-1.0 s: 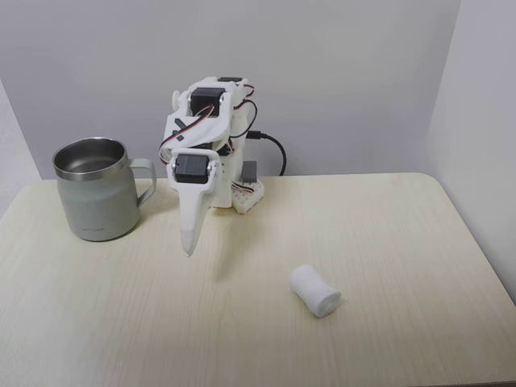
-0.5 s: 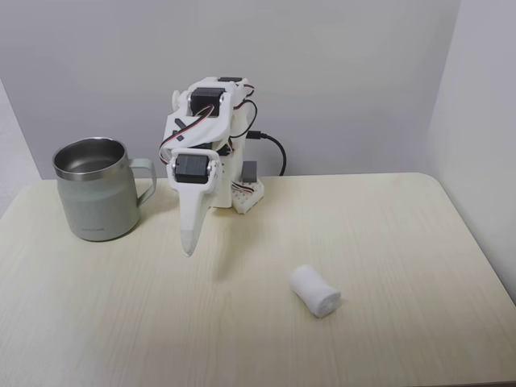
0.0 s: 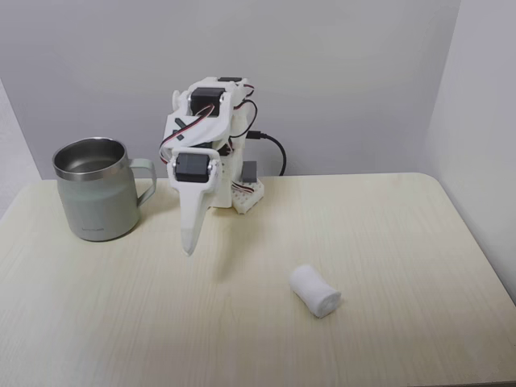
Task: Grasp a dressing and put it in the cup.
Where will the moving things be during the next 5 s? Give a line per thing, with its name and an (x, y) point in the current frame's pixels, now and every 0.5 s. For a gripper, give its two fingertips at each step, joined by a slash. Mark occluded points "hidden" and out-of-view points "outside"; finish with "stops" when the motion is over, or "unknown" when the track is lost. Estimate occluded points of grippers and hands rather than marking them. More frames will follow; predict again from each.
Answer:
white rolled gauze dressing: (314, 290) (314, 290) (314, 290) (314, 290) (314, 290) (328, 290) (311, 285) (247, 212) (182, 139) (89, 101) (87, 118)
white robot gripper: (191, 251)/(189, 256) (203, 179)/(201, 183) (247, 190)/(286, 192) (279, 216)/(329, 212) (299, 279)/(347, 275) (306, 299)/(351, 293) (300, 293)/(327, 287) (242, 220)/(249, 219) (183, 148)/(172, 151) (89, 104)/(70, 111) (85, 118)/(68, 124)

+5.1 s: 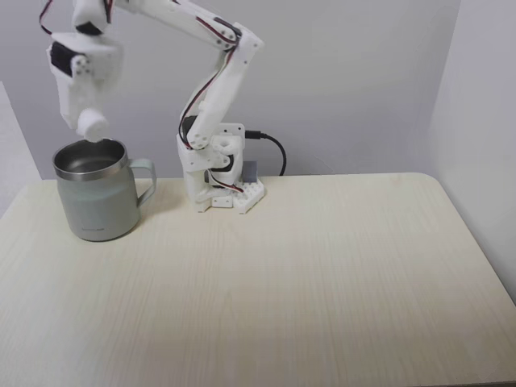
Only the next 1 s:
white rolled gauze dressing: (91, 123) (98, 148) hidden
white robot gripper: (89, 123)/(73, 129) (95, 147)/(82, 154) (98, 144)/(55, 148)

